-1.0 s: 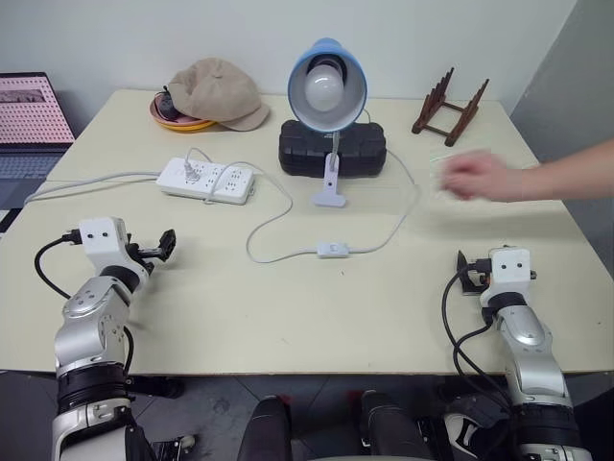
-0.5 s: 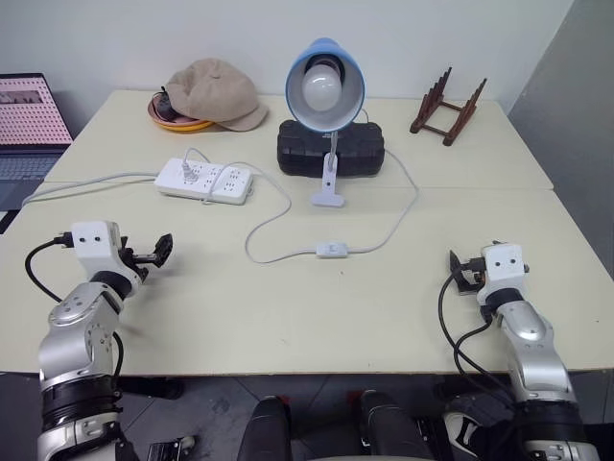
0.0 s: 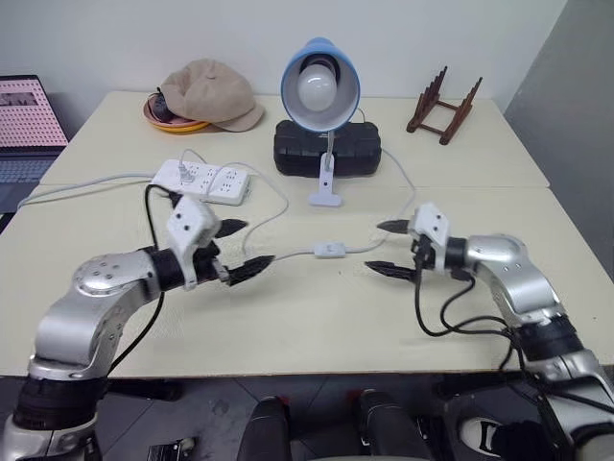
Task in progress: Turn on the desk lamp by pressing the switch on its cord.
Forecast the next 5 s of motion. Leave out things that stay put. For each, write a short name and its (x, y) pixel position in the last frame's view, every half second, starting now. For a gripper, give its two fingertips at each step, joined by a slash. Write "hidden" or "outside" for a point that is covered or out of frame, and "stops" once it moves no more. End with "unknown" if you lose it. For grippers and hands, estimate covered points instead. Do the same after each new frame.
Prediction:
white inline cord switch: (331, 250) (331, 250) (328, 255) (332, 242) (329, 240) (326, 240) (328, 241) (327, 240) (325, 238) (324, 241) (332, 255)
left gripper: (275, 256)/(248, 224) (283, 280)/(259, 241) (279, 283)/(255, 244) (287, 273)/(264, 254) (314, 252)/(307, 251) (333, 245)/(329, 242) (330, 244)/(326, 241) (324, 246)/(317, 243) (307, 257)/(290, 253) (283, 263)/(257, 242) (272, 268)/(248, 229)
right gripper: (365, 263)/(376, 226) (340, 271)/(345, 235) (335, 267)/(337, 247) (339, 252)/(343, 236) (336, 253)/(341, 235) (331, 254)/(337, 235) (333, 256)/(339, 237) (332, 256)/(338, 238) (330, 253)/(335, 236) (330, 255)/(334, 237) (336, 268)/(340, 246)

